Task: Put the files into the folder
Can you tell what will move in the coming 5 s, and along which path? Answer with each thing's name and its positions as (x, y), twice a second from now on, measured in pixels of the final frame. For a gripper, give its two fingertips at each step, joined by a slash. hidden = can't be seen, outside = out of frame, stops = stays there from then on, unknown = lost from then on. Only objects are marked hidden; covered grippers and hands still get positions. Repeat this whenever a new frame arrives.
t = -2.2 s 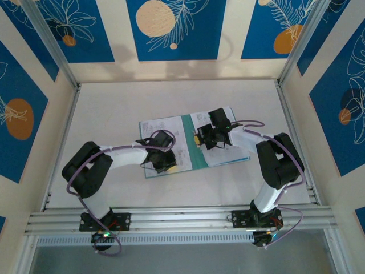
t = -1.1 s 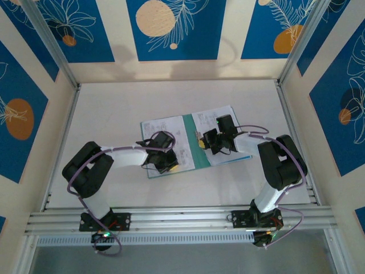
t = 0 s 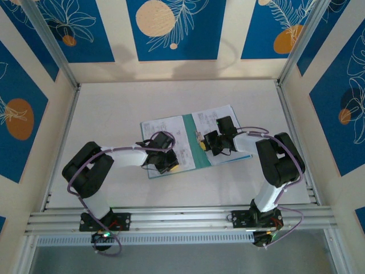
green folder with papers: (193, 141) (193, 141) (192, 140) (192, 140) (191, 140) (190, 140) (190, 140) (190, 140) (186, 142) (184, 143) (183, 143)
robot's left gripper: (176, 167)/(177, 166) (176, 167)/(177, 166) (176, 167)/(177, 166) (176, 167)/(177, 166) (176, 167)/(177, 166) (177, 167)/(177, 166) (177, 167)/(177, 166) (177, 166)/(178, 166) (170, 166)/(170, 165) (159, 166)/(163, 164) (137, 153)/(144, 149)
robot's right gripper: (203, 145)/(203, 146) (203, 146)/(203, 146) (202, 146)/(202, 146) (201, 146)/(202, 147) (201, 147)/(201, 147) (200, 145)/(200, 145) (199, 144)/(199, 145) (198, 143)/(200, 147) (208, 135)/(212, 139) (204, 146)/(207, 149) (187, 161)/(188, 161)

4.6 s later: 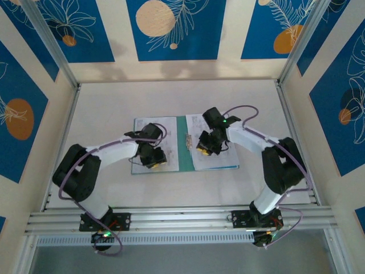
robot's left gripper: (158, 164)/(163, 162) (133, 153)/(140, 149) (130, 156)/(138, 152) (131, 155)/(141, 152) (133, 155)/(143, 153) (139, 150)/(148, 148) (135, 149)/(145, 147) (133, 153)/(143, 152) (133, 164)/(144, 163) (130, 168)/(142, 166) (132, 172)/(144, 170)
robot's right gripper: (200, 150)/(203, 152) (187, 162)/(188, 162) (189, 165)/(190, 165) stops

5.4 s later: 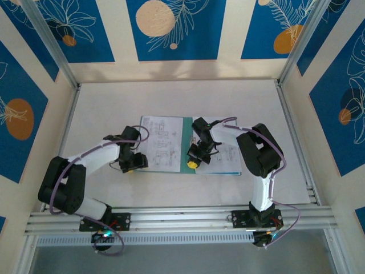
green folder with papers: (188, 146) (190, 146) (190, 146) (184, 149) (178, 150) (178, 149) (186, 149) (190, 151) stops
robot's left gripper: (134, 170)/(145, 167) (137, 162)/(145, 160) (141, 160)/(144, 159) (141, 157)/(141, 157) (127, 158)/(127, 158) (133, 154)/(133, 154) (167, 157)/(168, 158) (196, 172)/(207, 179) (189, 153)/(205, 155) (118, 135)/(141, 133) (95, 143)/(117, 143)
robot's right gripper: (191, 167)/(191, 167) (191, 167)/(191, 167) (191, 167)/(191, 167) (186, 161)/(192, 164) (203, 151)/(206, 153) (220, 164)/(222, 165) (219, 164)/(220, 165) (227, 147)/(233, 152) (229, 134)/(246, 147) (234, 139)/(254, 144) (239, 135)/(257, 138)

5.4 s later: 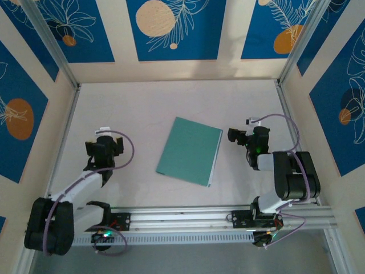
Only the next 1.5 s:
robot's left gripper: (94, 141)/(115, 138) (104, 133)/(124, 132) stops

